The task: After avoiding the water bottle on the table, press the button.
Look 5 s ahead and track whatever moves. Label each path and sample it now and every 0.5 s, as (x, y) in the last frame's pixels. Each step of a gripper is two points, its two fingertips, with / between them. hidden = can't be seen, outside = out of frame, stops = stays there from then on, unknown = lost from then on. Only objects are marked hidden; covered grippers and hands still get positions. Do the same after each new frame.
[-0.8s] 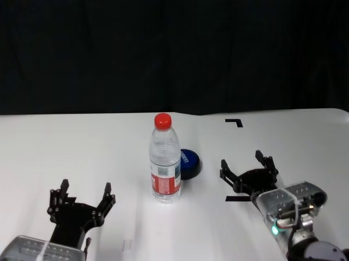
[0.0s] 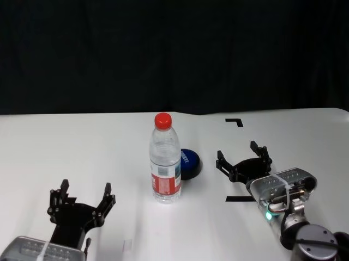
right gripper: (219, 151)/(253, 141) (215, 144)/(249, 134) (211, 141)/(244, 131) (206, 138)/(239, 128) (201, 133)/(233, 124) (196, 129)/(227, 119) (191, 132)/(221, 121) (188, 135)/(217, 124) (188, 140)/(216, 128) (187, 144)/(216, 132) (187, 148)/(215, 134)

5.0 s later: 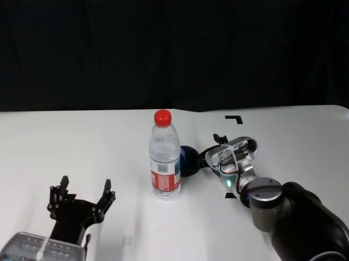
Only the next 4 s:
right gripper: (187, 148)/(215, 134) (191, 142)/(220, 130) (195, 135)/(225, 125) (200, 135)/(231, 125) (205, 142)/(238, 132) (211, 149)/(245, 140) (207, 160)/(240, 149) (200, 171)/(233, 159) (193, 183)/(226, 169)

